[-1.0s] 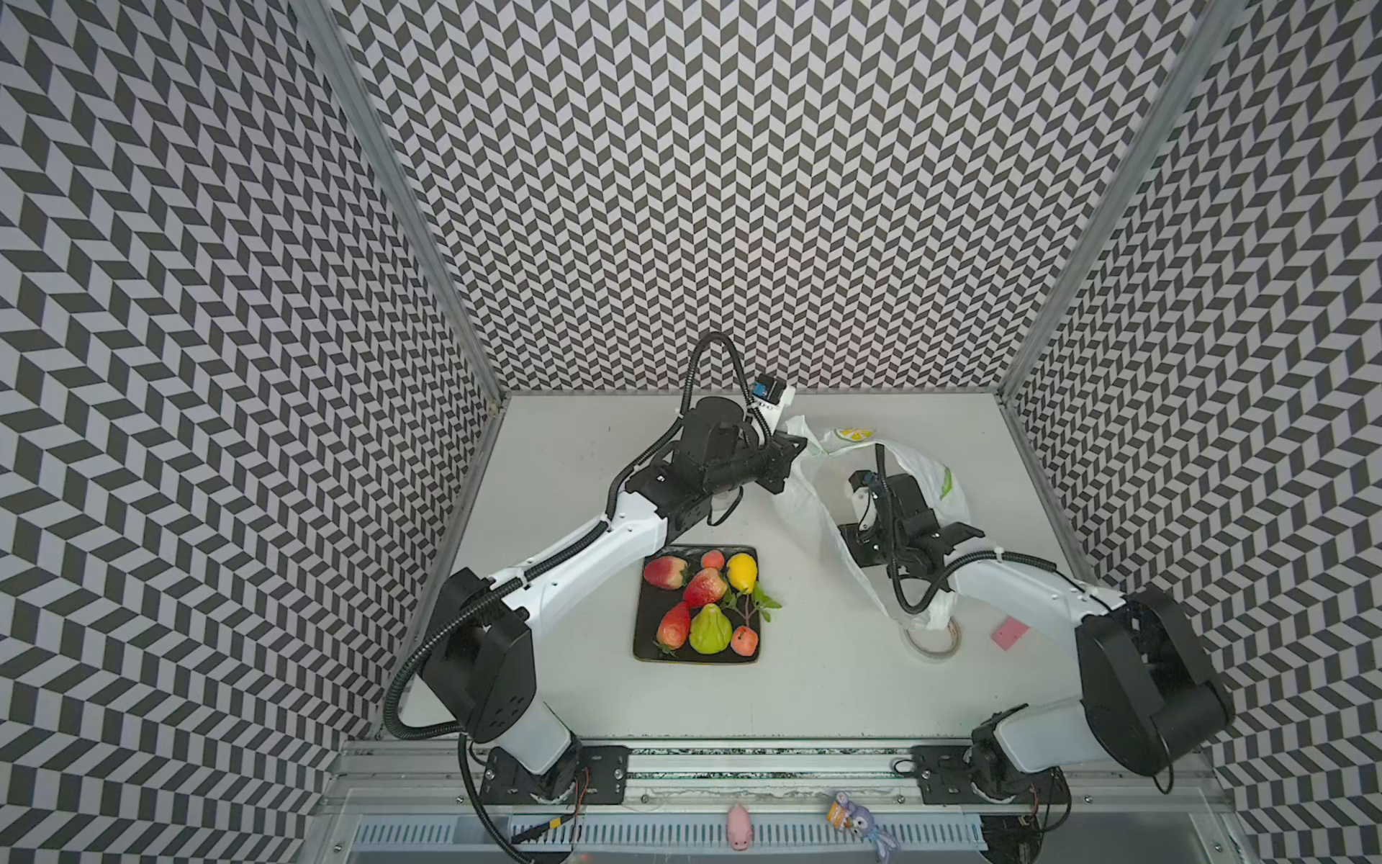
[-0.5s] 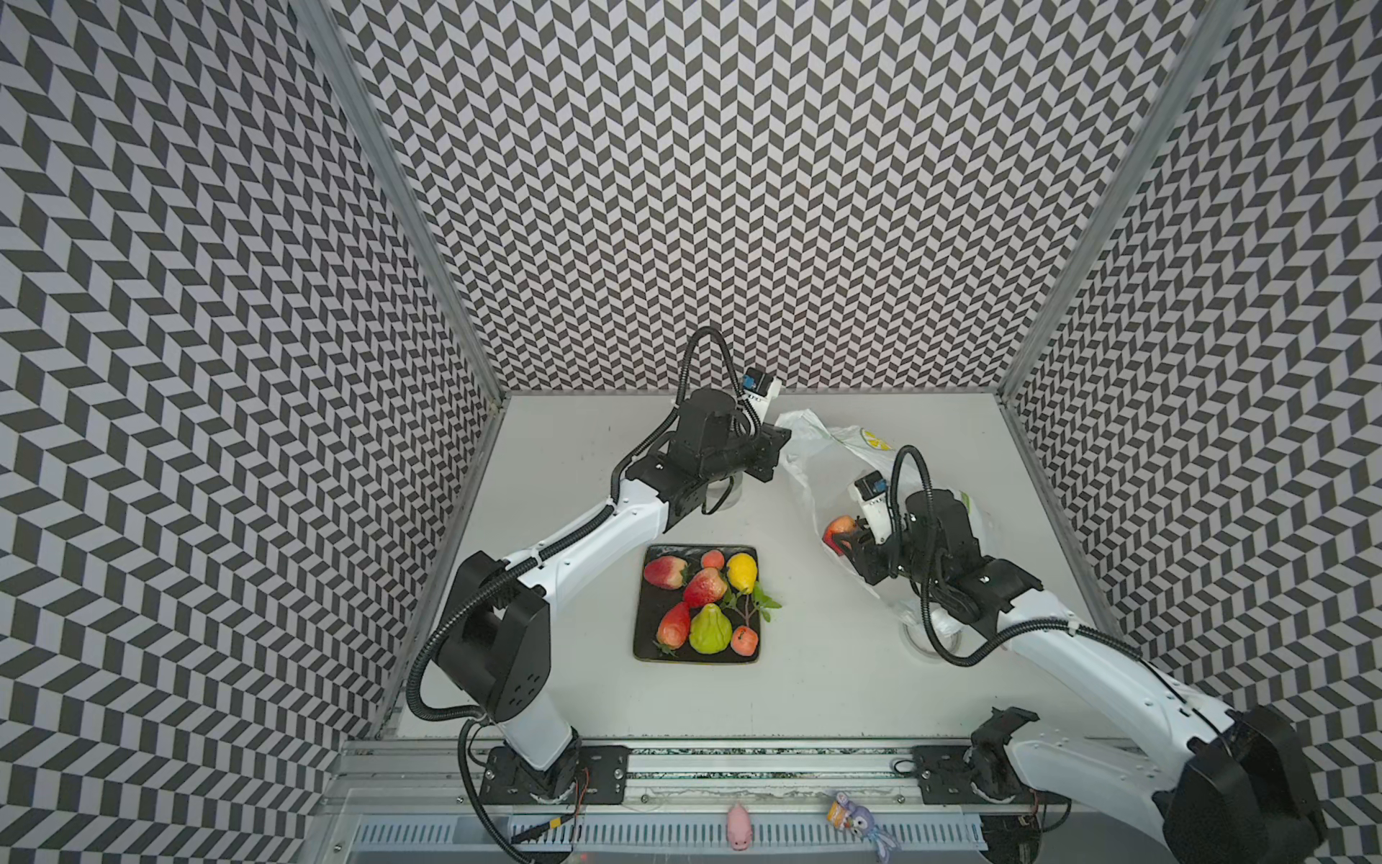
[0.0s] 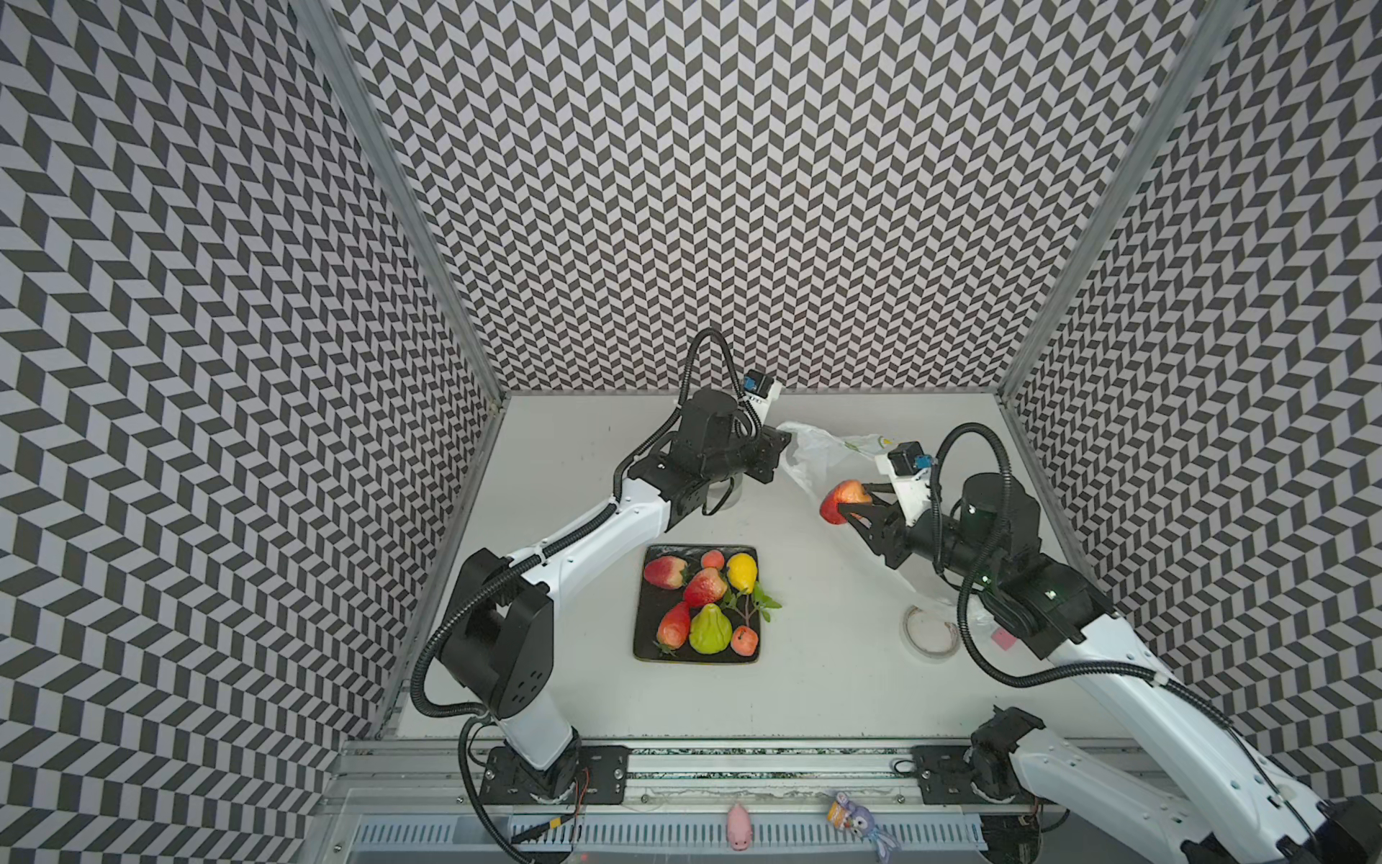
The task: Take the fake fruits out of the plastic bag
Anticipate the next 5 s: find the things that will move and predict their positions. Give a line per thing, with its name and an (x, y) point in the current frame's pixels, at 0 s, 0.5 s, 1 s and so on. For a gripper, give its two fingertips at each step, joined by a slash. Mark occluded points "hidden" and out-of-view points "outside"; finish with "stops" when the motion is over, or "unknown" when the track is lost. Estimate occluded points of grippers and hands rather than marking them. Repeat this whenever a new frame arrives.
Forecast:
white plastic bag with fruit prints: (890, 505) (894, 531) (898, 551) (898, 551) (898, 551) (898, 551) (898, 551) (901, 553) (892, 538) (859, 495) (849, 483)
red fake apple: (844, 503) (766, 551) (697, 588) (668, 584) (660, 607) stops
left gripper: (792, 436)/(790, 443) (772, 428)/(760, 433) (736, 423)/(717, 428) (652, 432)/(637, 438) (635, 438)/(620, 447) (639, 435)/(622, 443) (714, 459)/(697, 458) (792, 497)/(777, 488) (801, 490)/(791, 482) (786, 472)/(777, 466) (759, 436)/(748, 439)
right gripper: (840, 512)/(862, 488) (762, 558)/(782, 536) (693, 593)/(712, 573) (665, 592)/(682, 573) (657, 606)/(674, 588) (662, 580)/(674, 559) (811, 533)/(811, 515) (967, 513)/(976, 500) (976, 534)/(982, 526) (937, 487)/(944, 480) (967, 474)/(978, 464)

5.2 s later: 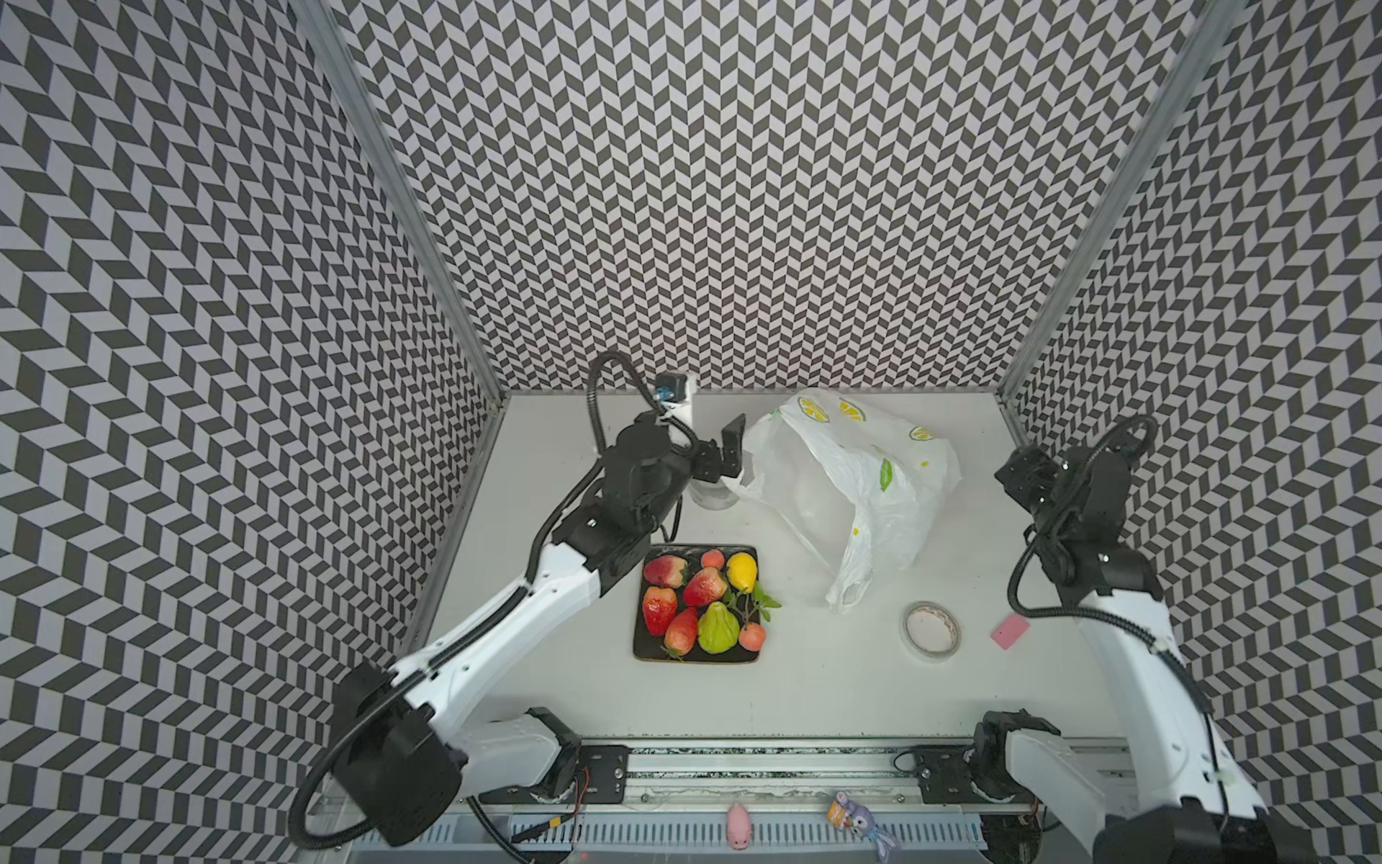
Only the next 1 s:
left gripper: (745, 417)/(732, 426) (660, 461)/(650, 462) (615, 529)/(609, 510)
right gripper: (998, 477)/(1011, 464) (956, 510)/(966, 491) (909, 521)/(913, 497)

